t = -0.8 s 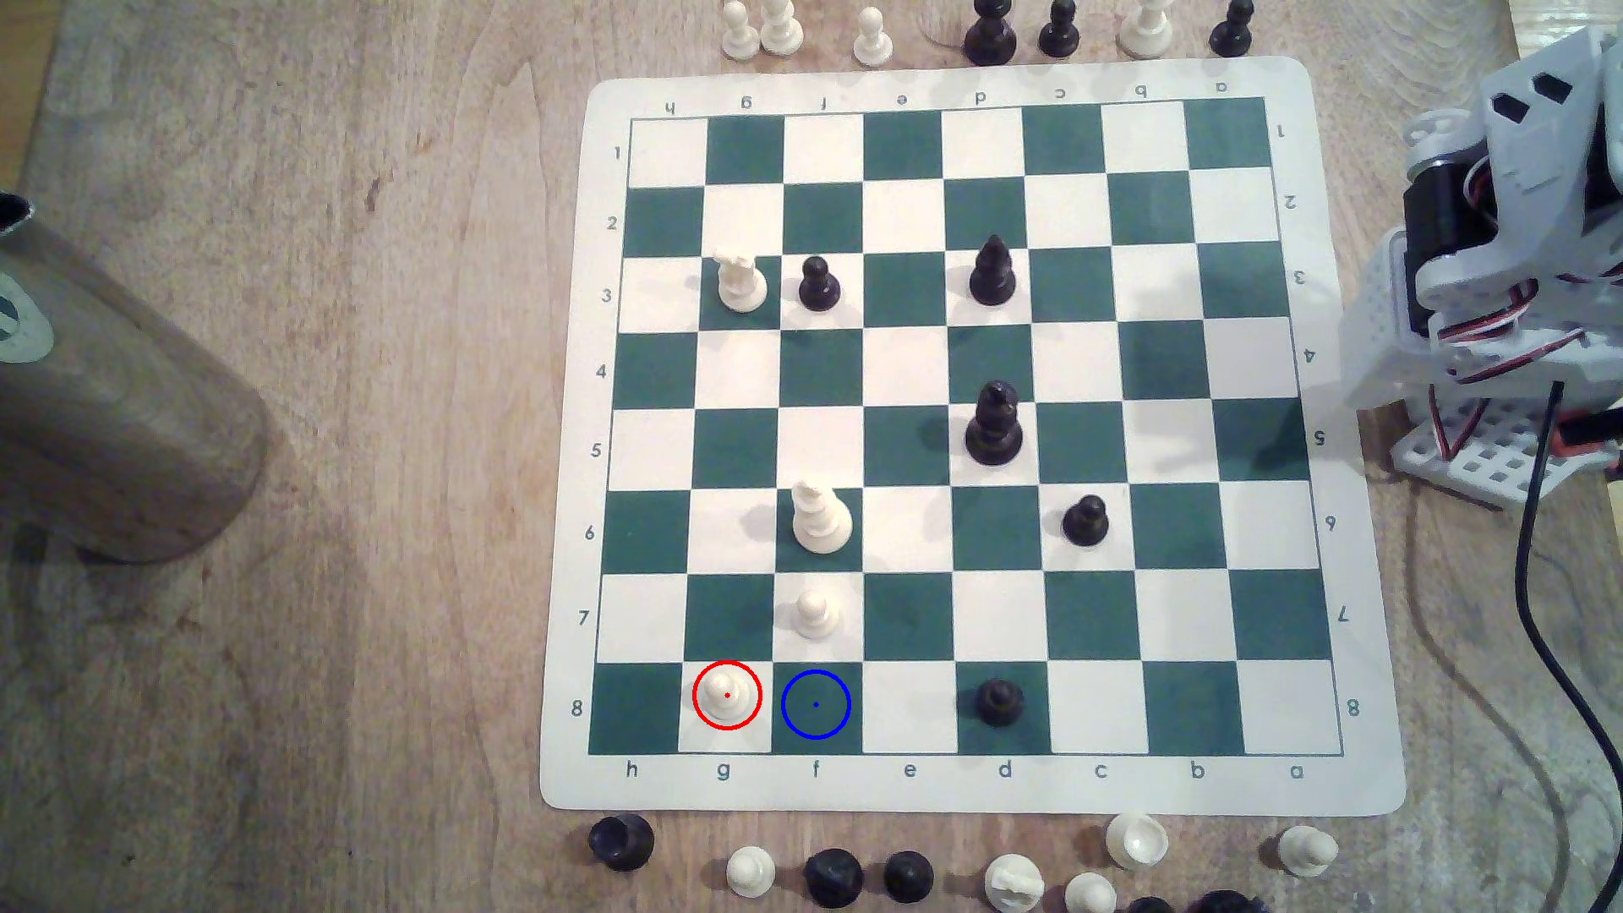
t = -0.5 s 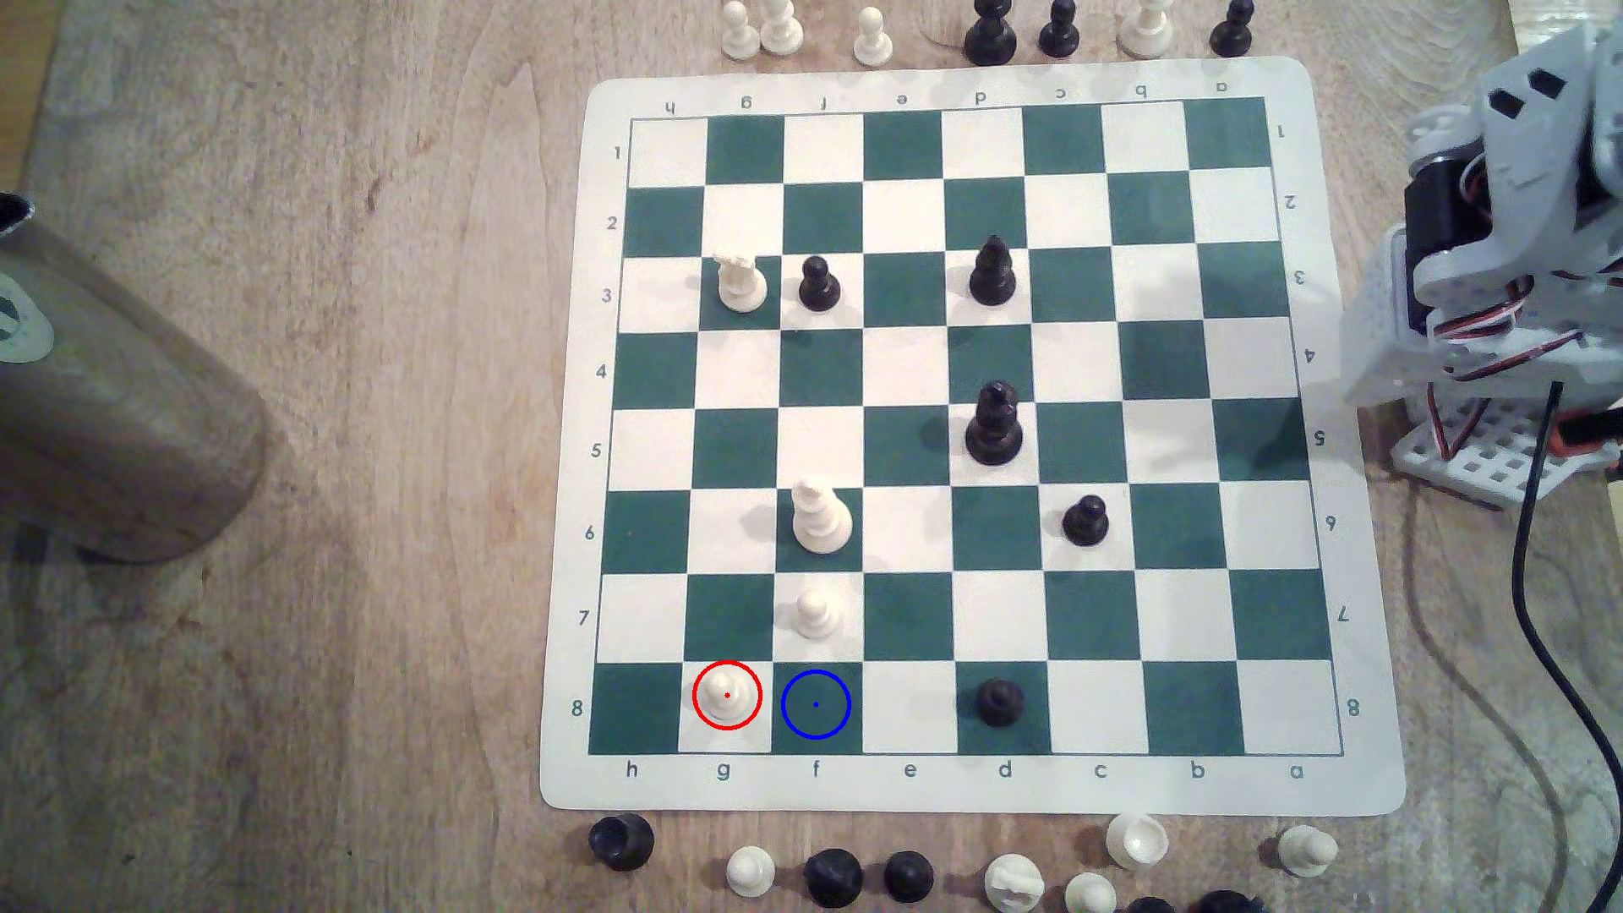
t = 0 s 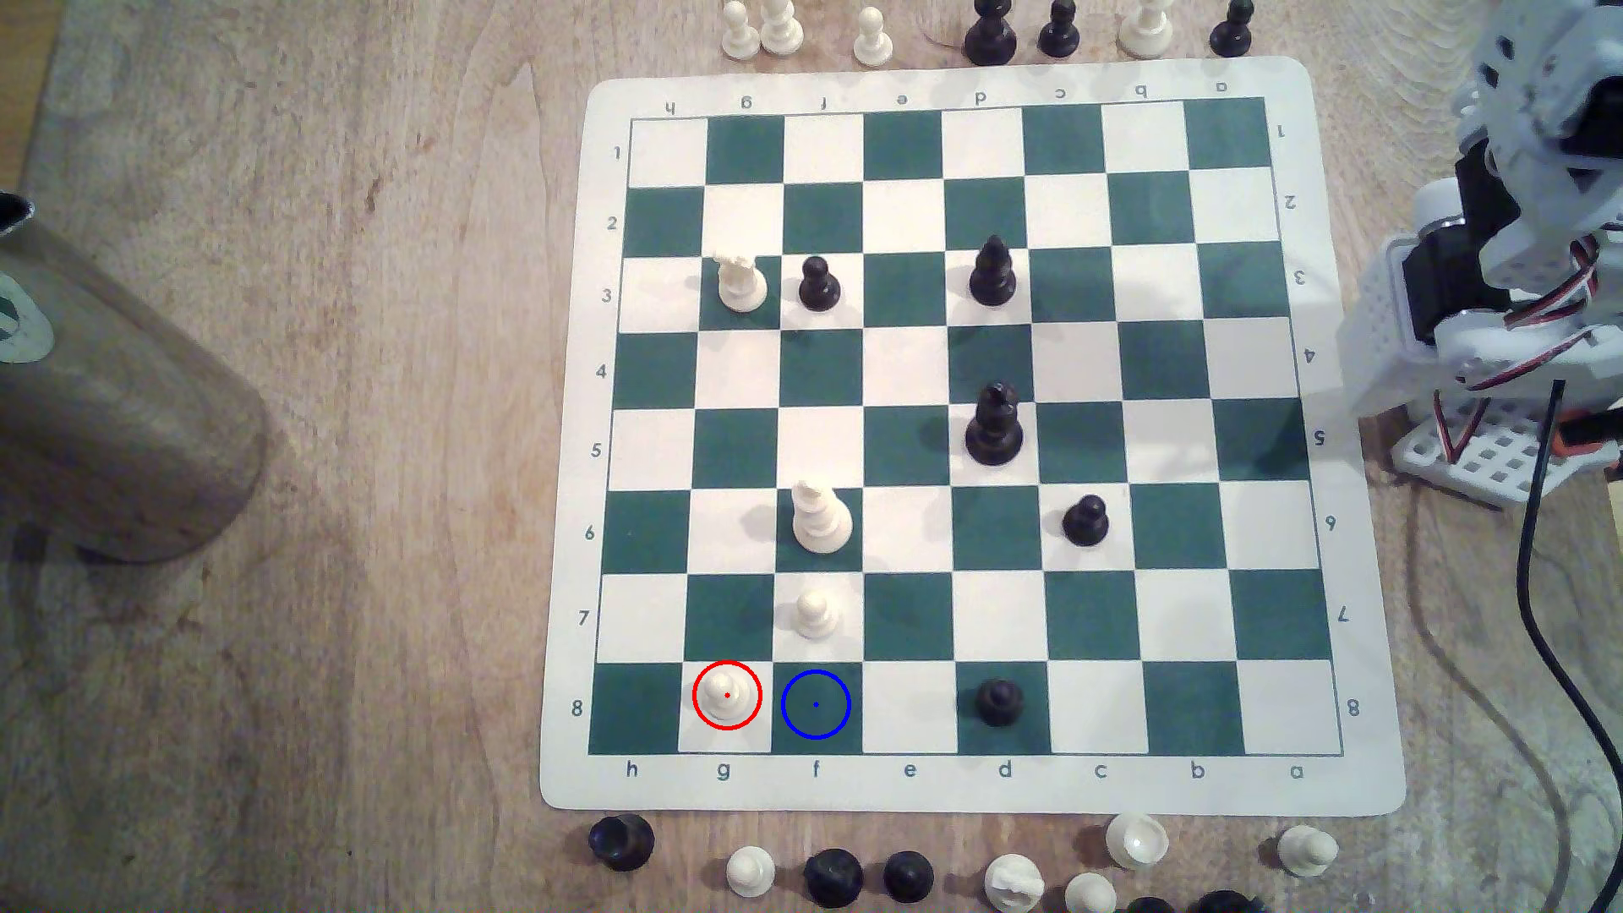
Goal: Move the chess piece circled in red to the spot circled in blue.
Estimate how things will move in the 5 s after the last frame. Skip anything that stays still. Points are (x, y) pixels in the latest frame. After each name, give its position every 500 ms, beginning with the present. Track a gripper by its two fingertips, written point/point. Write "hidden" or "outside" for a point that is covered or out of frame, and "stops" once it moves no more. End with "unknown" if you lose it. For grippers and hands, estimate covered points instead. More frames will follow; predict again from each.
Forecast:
gripper: outside outside (1122, 244)/(1127, 259) (1072, 446)/(1105, 499) (958, 501)/(996, 572) (821, 600)/(846, 662) (743, 596)/(761, 656) (722, 636)/(740, 693) (710, 651)/(725, 703) (707, 669)/(721, 717) (707, 671)/(718, 710)

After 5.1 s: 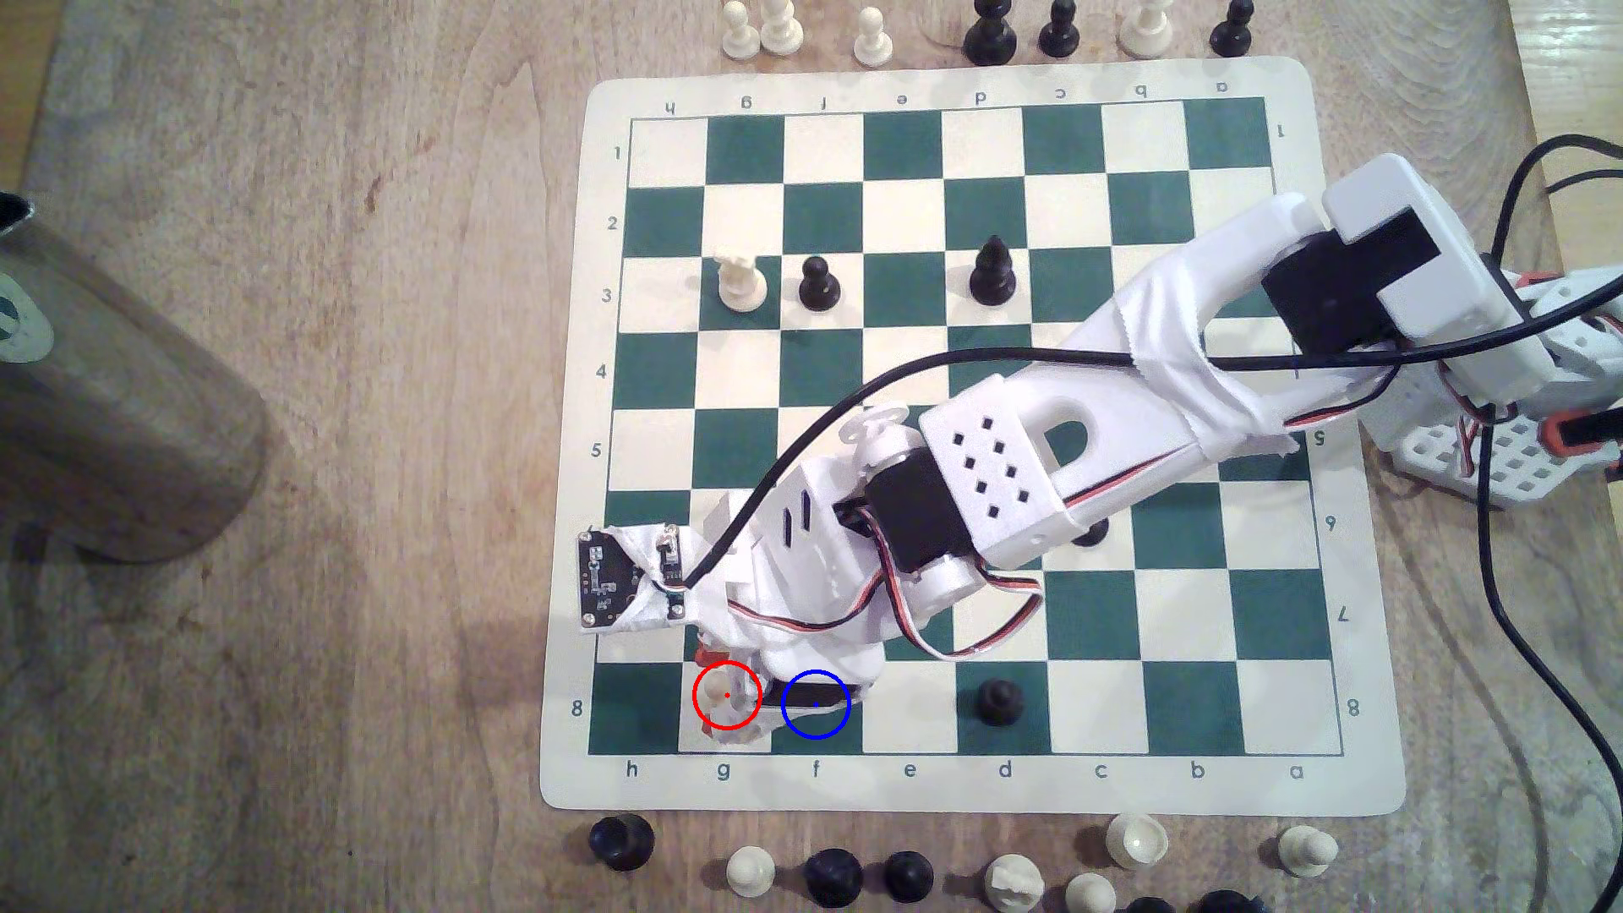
white pawn: (725, 695) (725, 690) (713, 680) (694, 676) (676, 672) (676, 677) (748, 711) (802, 723) (815, 719) (820, 710) (822, 705)
gripper: (704, 671)/(714, 706) (711, 671)/(716, 688) (700, 674)/(704, 689) (681, 673)/(685, 688) (659, 669)/(662, 685) (654, 664)/(657, 680) (739, 727)/(745, 743) (793, 716)/(800, 731) (795, 715)/(802, 730) (812, 708)/(819, 723) (803, 700)/(810, 714)

